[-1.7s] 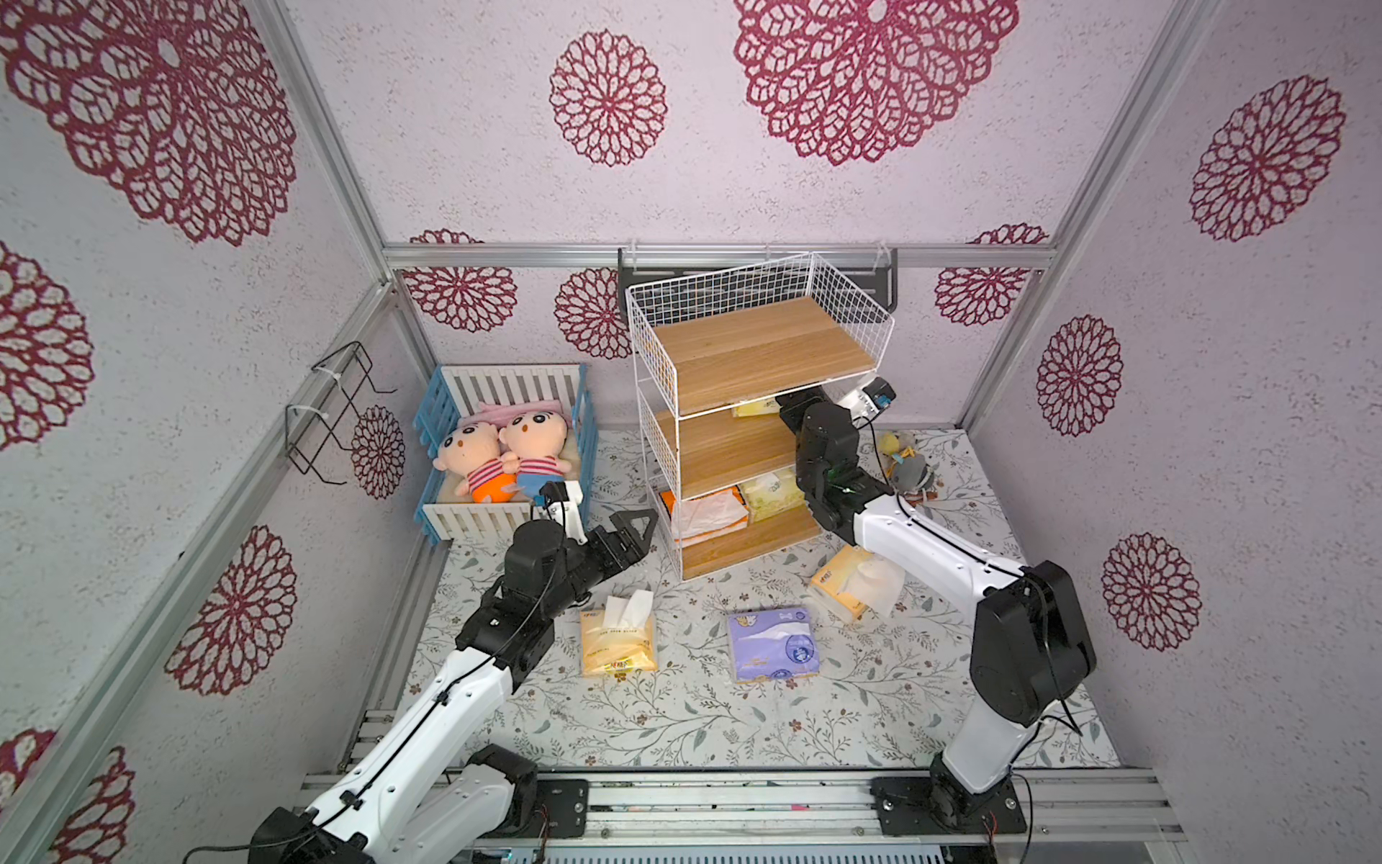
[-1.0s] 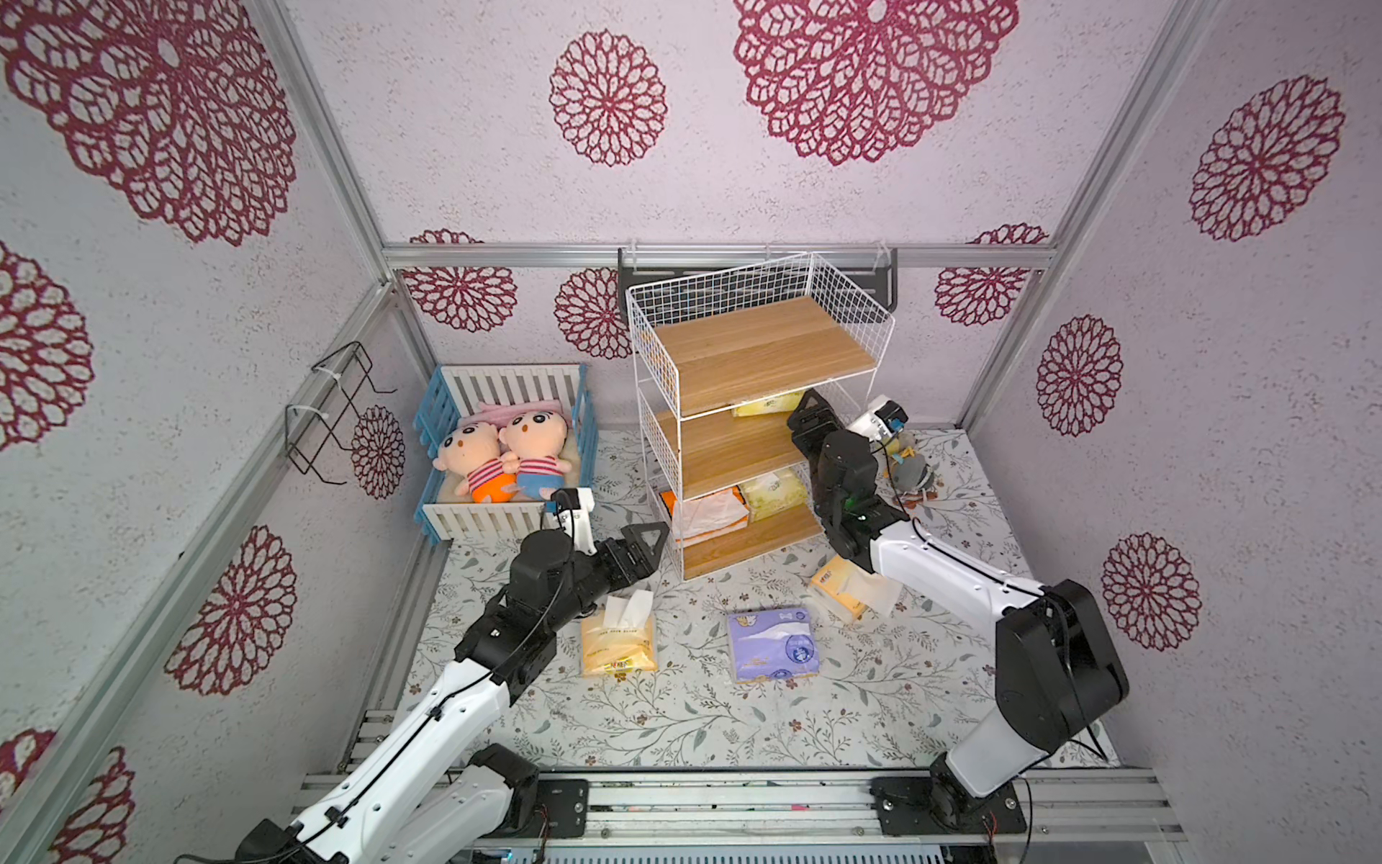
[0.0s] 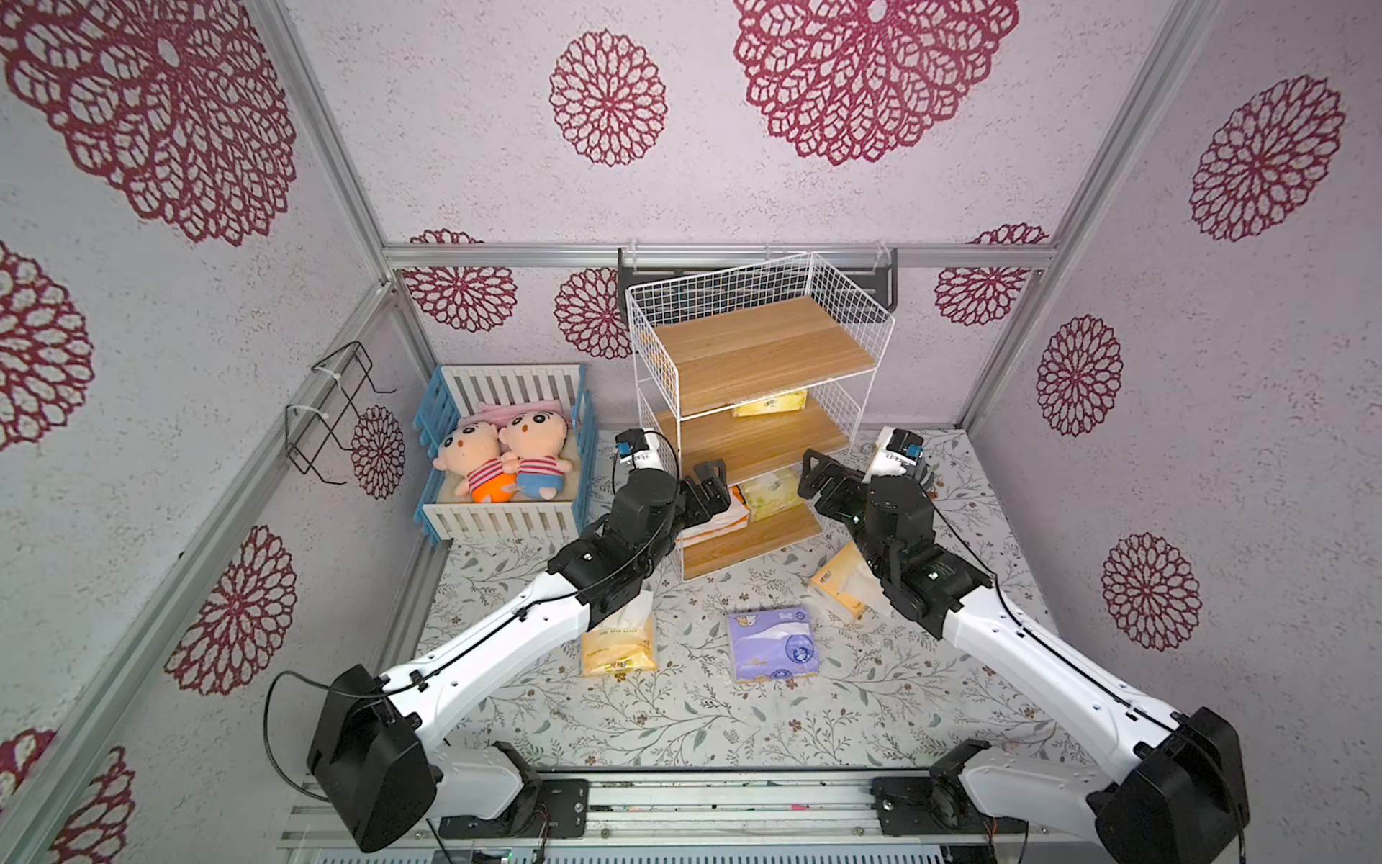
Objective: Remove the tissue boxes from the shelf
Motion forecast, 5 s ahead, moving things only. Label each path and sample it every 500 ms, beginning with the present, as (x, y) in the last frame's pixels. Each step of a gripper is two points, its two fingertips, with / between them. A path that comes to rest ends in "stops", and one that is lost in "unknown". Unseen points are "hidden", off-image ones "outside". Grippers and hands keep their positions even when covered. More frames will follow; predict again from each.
orange tissue pack: (706, 510) (706, 510) (706, 510) (706, 510) (706, 510) (704, 509) (702, 508) (707, 511) (725, 523) (751, 543) (722, 591)
robot's left gripper: (671, 483)/(722, 463) (663, 475)/(714, 452) (654, 491)/(708, 479) (593, 544)/(649, 529) (577, 550)/(633, 532) (567, 565)/(620, 546) (564, 564)/(617, 544) (566, 564)/(618, 545) (577, 556)/(628, 536) (590, 550)/(642, 529) (570, 547)/(622, 524)
robot's right gripper: (807, 454)/(854, 474) (799, 503)/(844, 516) (779, 545)/(810, 563) (747, 520)/(773, 541) (737, 505)/(760, 525) (729, 499)/(752, 519) (726, 498)/(742, 512) (737, 504)/(739, 505) (765, 510)/(765, 511) (792, 535)/(793, 535) (766, 579)/(767, 580)

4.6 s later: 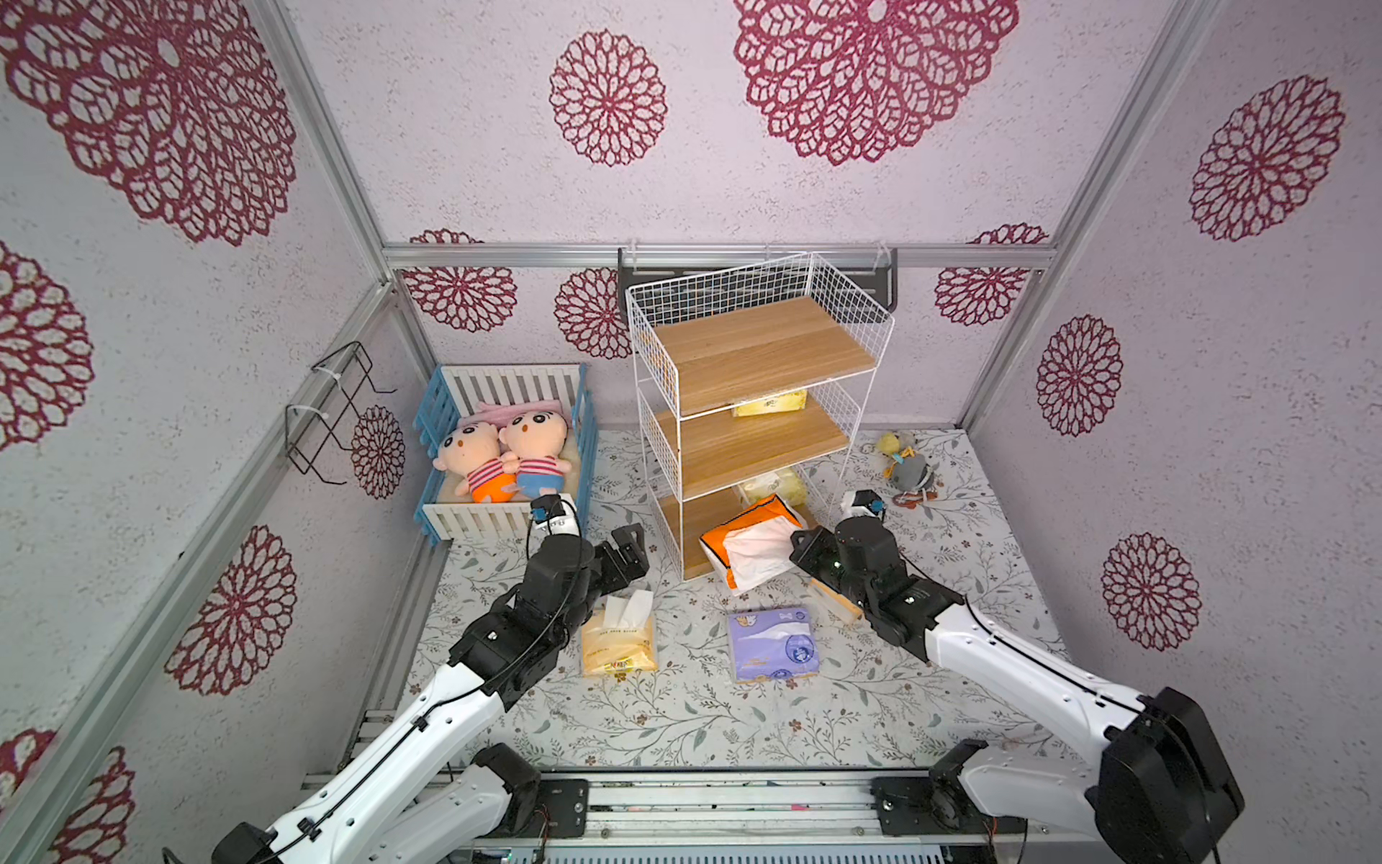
orange tissue pack: (754, 544) (717, 598) (694, 612) (665, 633) (656, 646) stops
golden yellow tissue pack: (618, 639) (618, 639) (610, 641) (586, 649) (571, 656) stops
purple tissue pack: (771, 642) (771, 642) (771, 642) (771, 642) (771, 642) (771, 642) (776, 642) (793, 639) stops
robot's left gripper: (590, 549)/(641, 529) (566, 548)/(618, 524) (548, 553)/(601, 529) (543, 554)/(597, 530) (545, 557)/(599, 531) (548, 630)/(595, 592) (553, 655)/(594, 612) (562, 639)/(600, 598) (570, 561)/(613, 529) (647, 507)/(696, 490) (638, 497)/(683, 476)
robot's right gripper: (793, 537)/(794, 538) (760, 585)/(761, 586) (735, 599)/(737, 600) (695, 623)/(704, 625) (683, 615)/(712, 622) (731, 613)/(753, 615) (719, 653)/(745, 652) (776, 638)/(803, 640) (792, 564)/(820, 572) (792, 519)/(814, 532) (798, 512)/(820, 524)

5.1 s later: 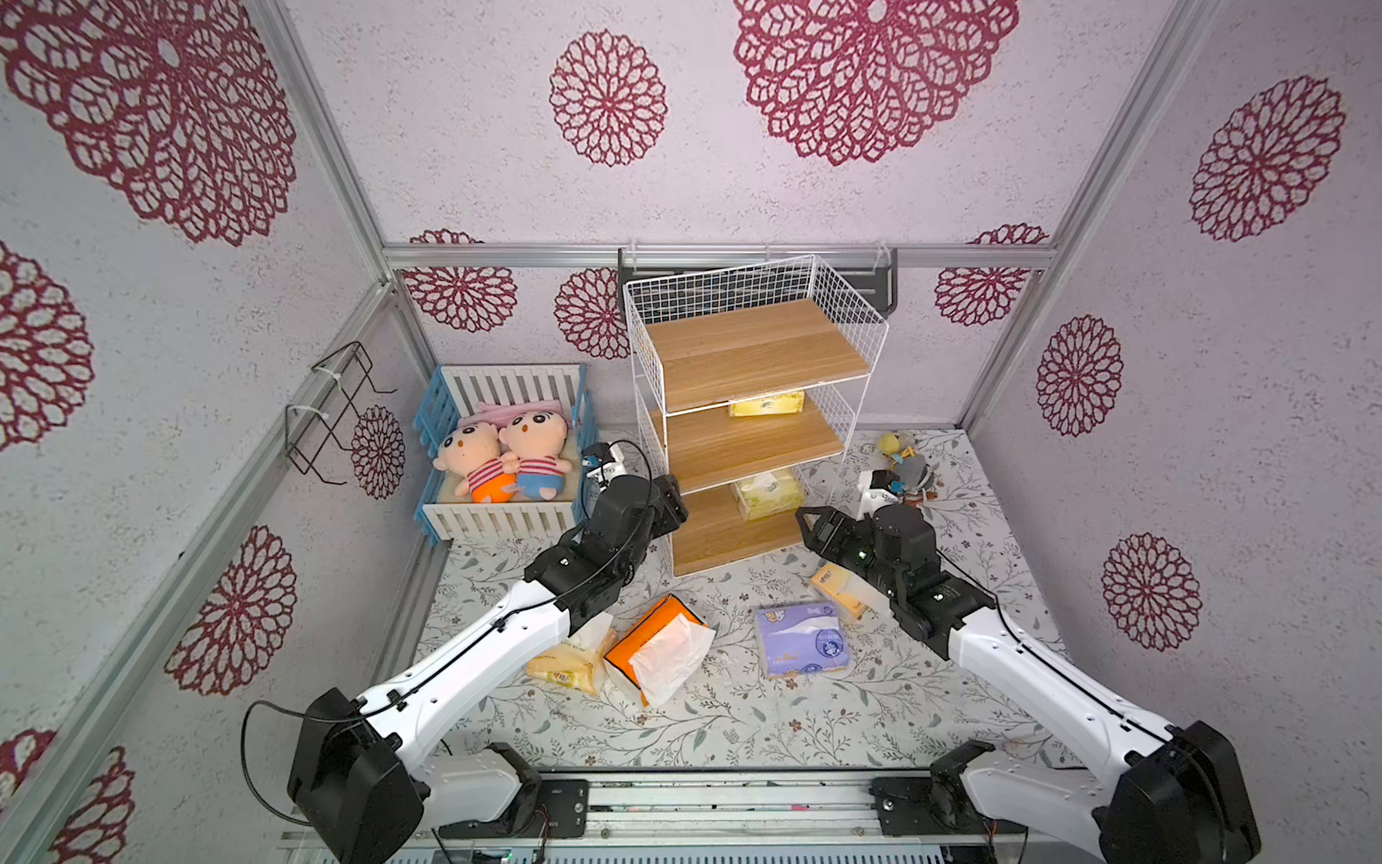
robot's left gripper: (634, 496)/(671, 478) (602, 489)/(625, 476) (616, 503)/(669, 482) (636, 476)/(684, 459) (646, 463)/(664, 457) stops
robot's right gripper: (798, 512)/(820, 523) (798, 495)/(817, 504) (795, 491)/(815, 499) (803, 500)/(824, 506) (803, 501)/(823, 507) (782, 476)/(804, 480) (754, 453)/(775, 461) (740, 427)/(761, 438) (737, 416)/(761, 430) (743, 402)/(766, 421) (751, 389)/(772, 414)

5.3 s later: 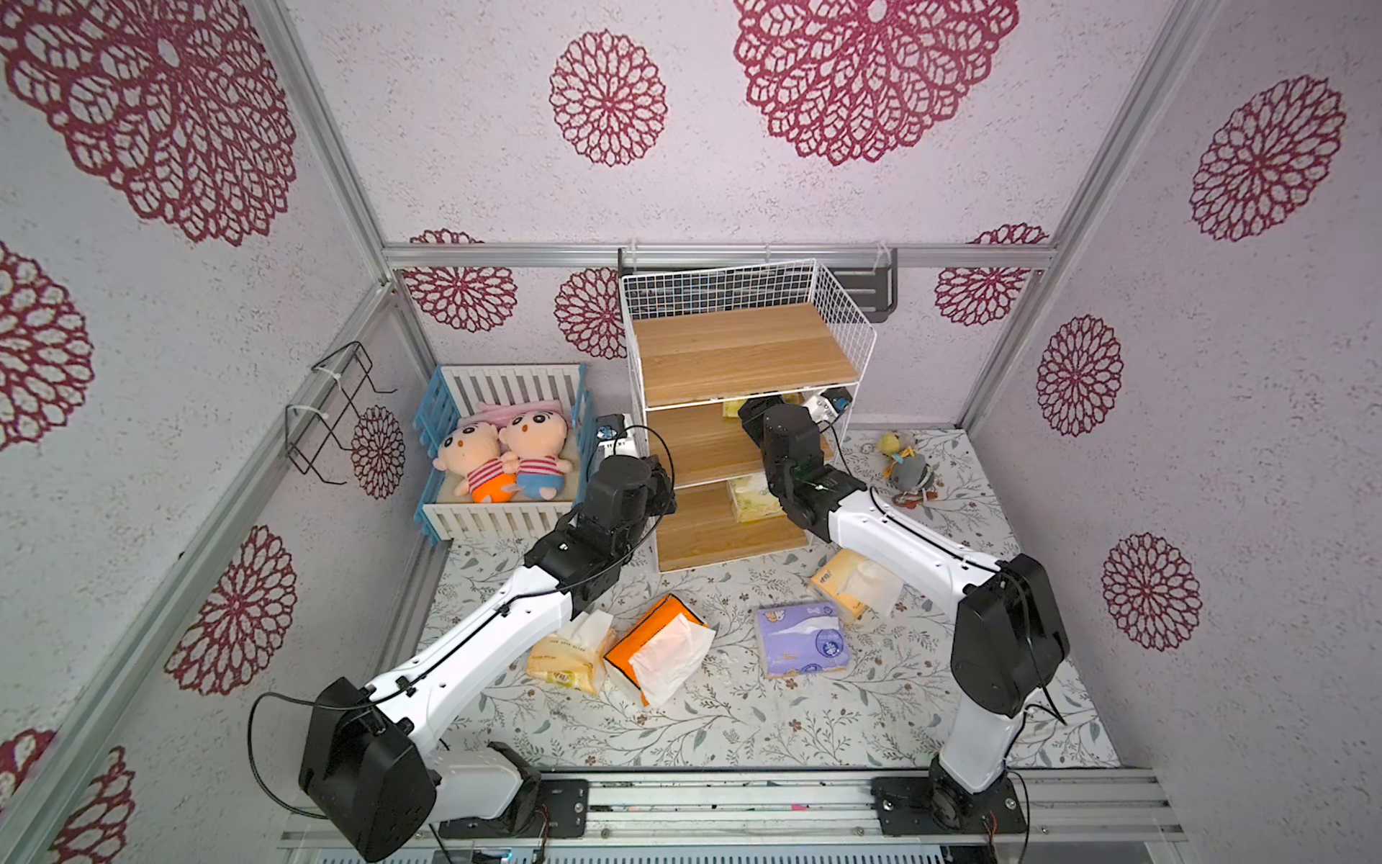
robot's right gripper: (760, 386)/(780, 413) (768, 383)/(787, 409) (771, 391)/(784, 406) (778, 395)/(778, 396) (778, 410)/(779, 411) (775, 402)/(791, 420) (774, 383)/(791, 407) (773, 370)/(789, 401) (771, 369)/(784, 400) (771, 371)/(776, 385) (781, 372)/(781, 372)

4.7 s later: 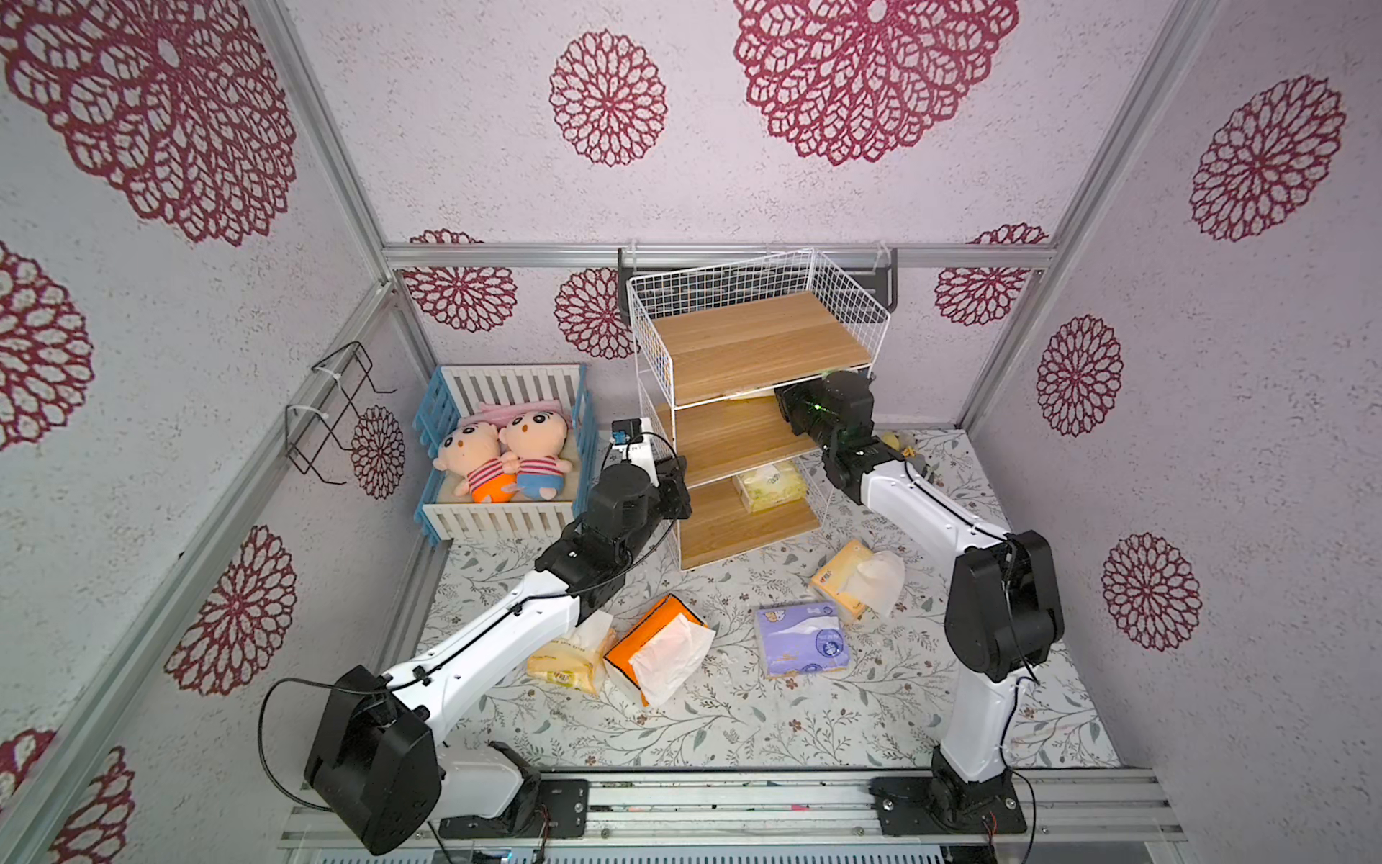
yellow tissue box: (758, 387) (766, 390) (775, 394) (782, 397) stops
white wire shelf with wooden boards: (749, 406) (757, 409) (765, 412) (772, 414) stops
robot's right gripper: (779, 368)/(782, 376) (782, 372)/(782, 373) (794, 389)/(794, 390) (793, 390)/(798, 409) (779, 399)/(784, 421) (775, 389)/(779, 422) (747, 388)/(747, 416) (727, 434)/(733, 460) (749, 467)/(769, 486) (808, 544)/(833, 559) (796, 564)/(824, 586)

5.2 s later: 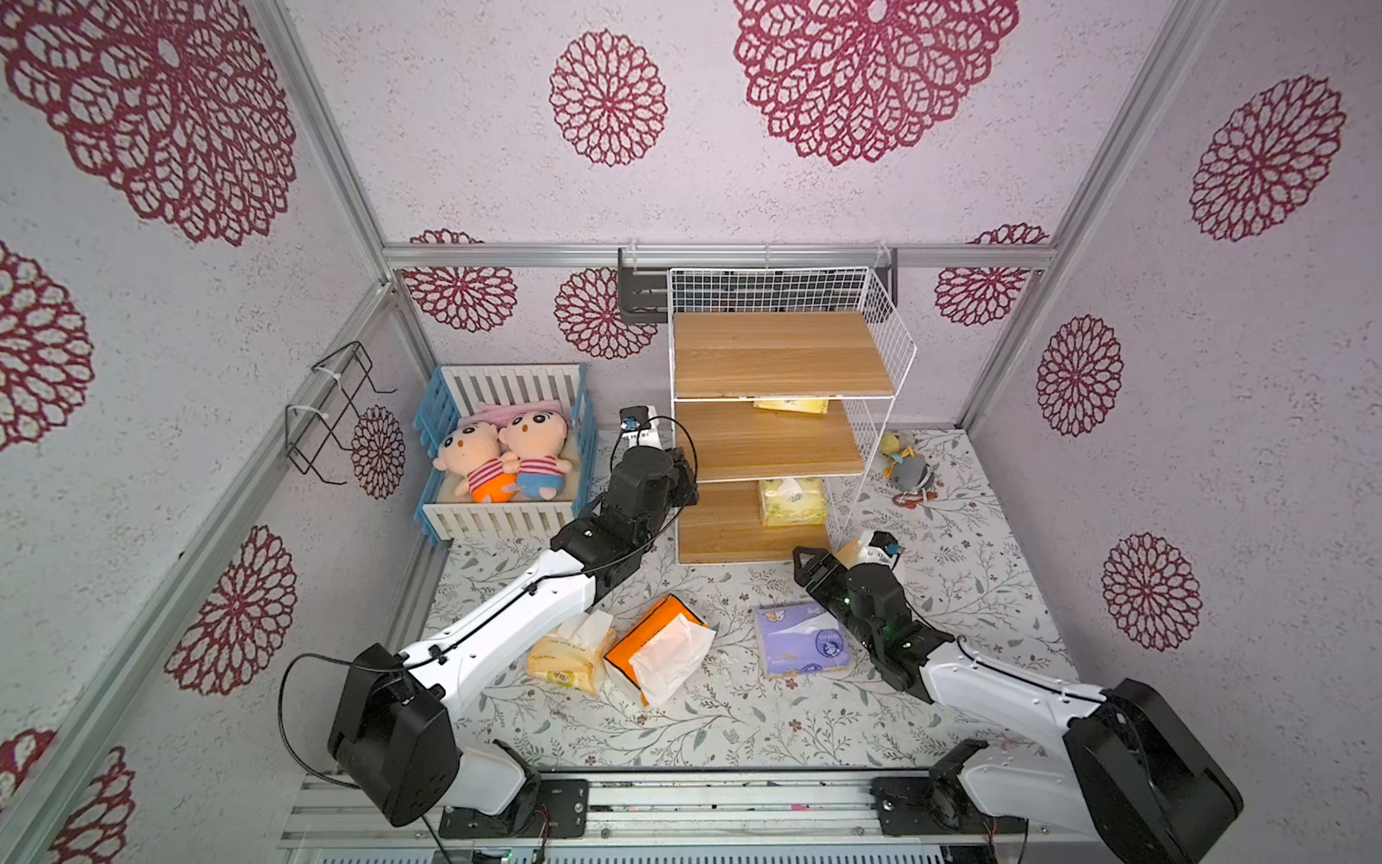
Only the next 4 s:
pale yellow floral tissue pack: (792, 501) (792, 500) (792, 494) (792, 492) (790, 492) (790, 497) (794, 506) (853, 542) (889, 610)
robot's right gripper: (796, 551)/(821, 574) (787, 511)/(807, 537) (768, 503)/(790, 531) (763, 500)/(786, 528) (770, 503)/(783, 519) (777, 506)/(778, 508) (785, 521)/(786, 522) (842, 564)/(843, 565) (898, 643)/(899, 644)

